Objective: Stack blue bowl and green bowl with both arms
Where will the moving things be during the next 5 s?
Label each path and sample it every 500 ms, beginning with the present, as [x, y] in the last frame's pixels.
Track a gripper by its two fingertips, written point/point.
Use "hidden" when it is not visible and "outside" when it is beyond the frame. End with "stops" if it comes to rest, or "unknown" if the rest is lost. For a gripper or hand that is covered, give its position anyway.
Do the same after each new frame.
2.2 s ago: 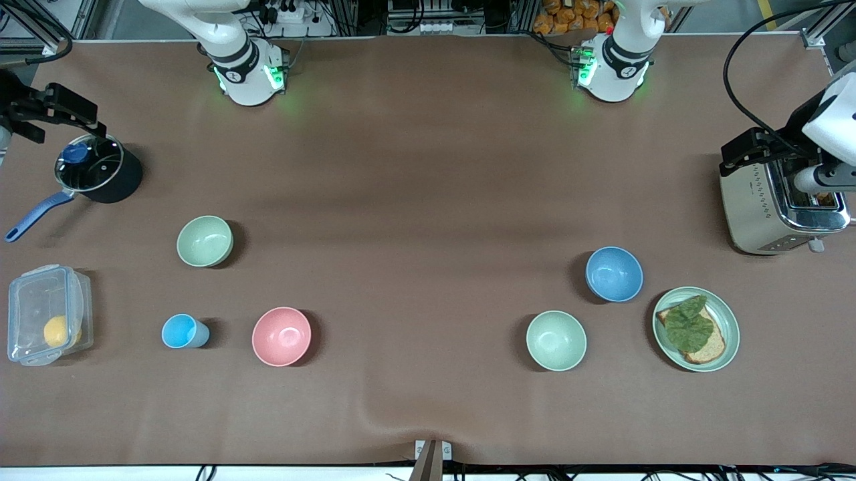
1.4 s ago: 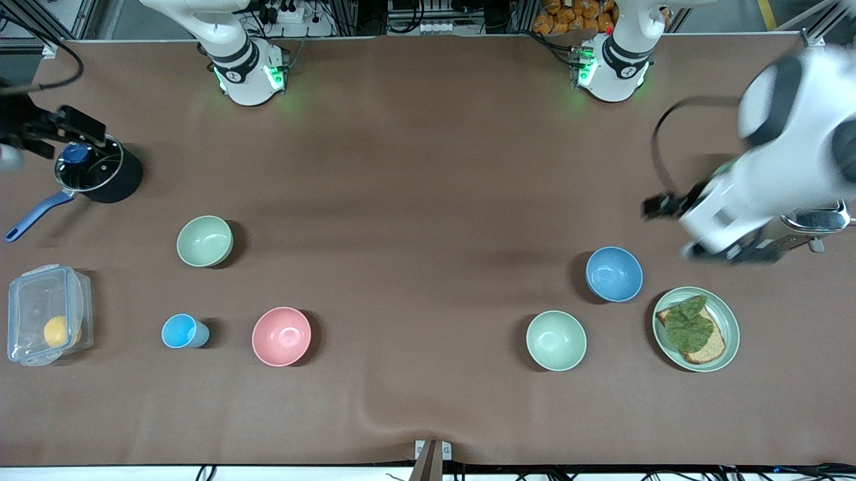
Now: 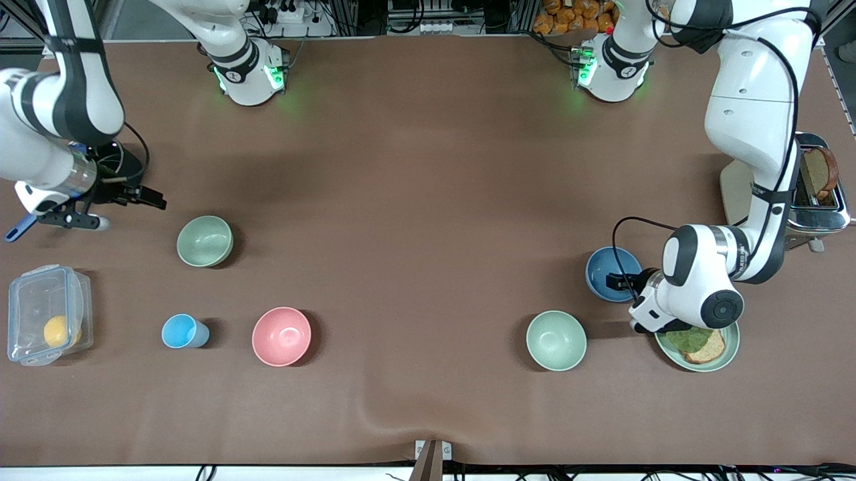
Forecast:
blue bowl: [614, 274] [614, 279] [626, 290] [635, 293] [613, 284] [574, 267] [523, 242] [462, 203] [463, 198] [450, 199] [434, 203]
green bowl: [205, 240] [205, 240] [205, 240] [211, 243] [224, 248] [284, 244] [359, 232] [405, 214] stops
robot's left gripper: [611, 277]/[645, 275] [625, 281]/[634, 280] [646, 288]/[648, 288] [671, 295]/[674, 294] [643, 286]/[645, 286] [600, 271]/[603, 271] [533, 243]/[535, 243] [481, 200]/[483, 199] [484, 194]/[486, 193] [475, 193]/[478, 192] [453, 199]/[455, 198]
robot's right gripper: [127, 202]/[162, 205] [140, 228]/[171, 231] [165, 240]/[185, 242] [184, 247]/[190, 248] [188, 246]/[189, 246] [254, 239]/[256, 239] [342, 218]/[343, 219] [385, 202]/[386, 203] [381, 203]/[389, 209] [360, 197]/[383, 220] [360, 210]/[371, 240]

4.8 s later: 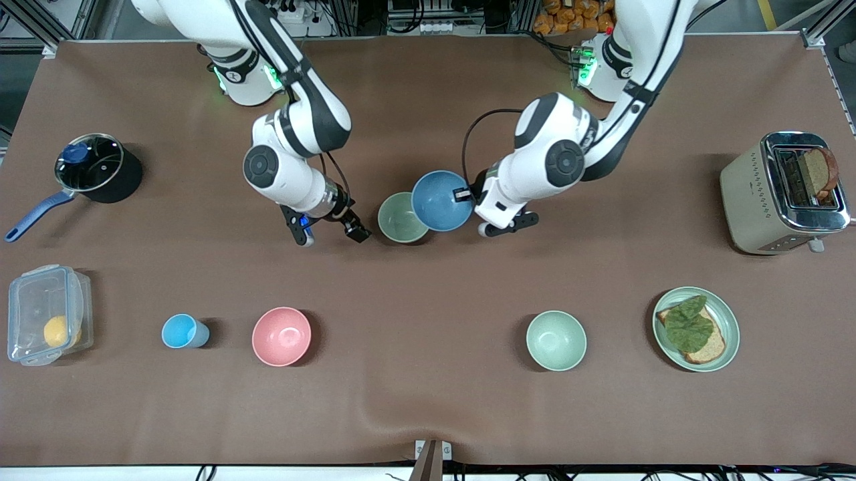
blue bowl: [441, 200] [419, 207] [407, 214] stops
robot's left gripper: [461, 197]/[463, 196] [440, 200]/[442, 199] [429, 206]/[431, 205] [422, 210]/[425, 209] [414, 210]/[431, 203] [447, 218]/[482, 199] [563, 237]/[599, 210] [668, 230]/[708, 205] [661, 222]/[704, 198] [679, 182]/[730, 169] [680, 174]/[733, 165]
robot's right gripper: [353, 206]/[368, 234] [370, 212]/[377, 242] [374, 212]/[379, 242] [372, 213]/[377, 243] [372, 213]/[377, 243] [370, 213]/[376, 244] [330, 217]/[340, 248] [256, 216]/[274, 245] [182, 213]/[209, 240] [102, 193]/[142, 209] [79, 167]/[127, 178]

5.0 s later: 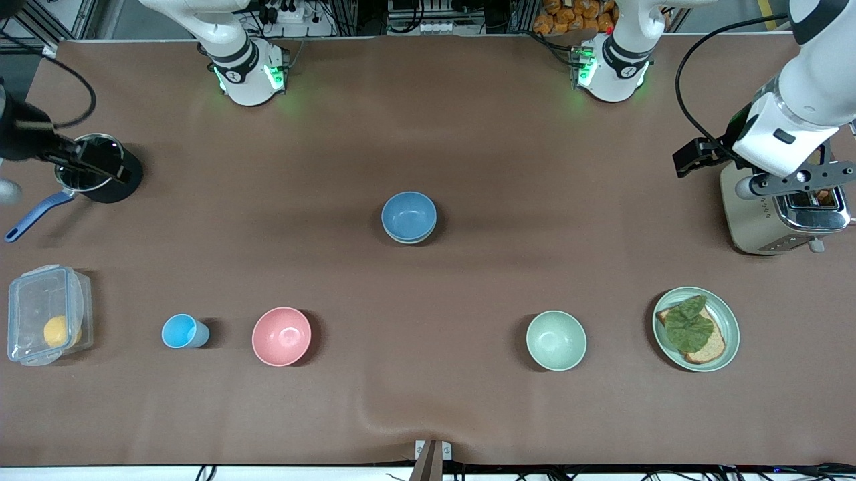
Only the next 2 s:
robot's left gripper: [680, 174]/[733, 165] [679, 169]/[734, 168] [667, 173]/[721, 174] [695, 175]/[753, 177] [689, 149]/[748, 152]
robot's right gripper: [80, 168]/[128, 179] [73, 152]/[126, 159] [68, 144]/[122, 150] stops

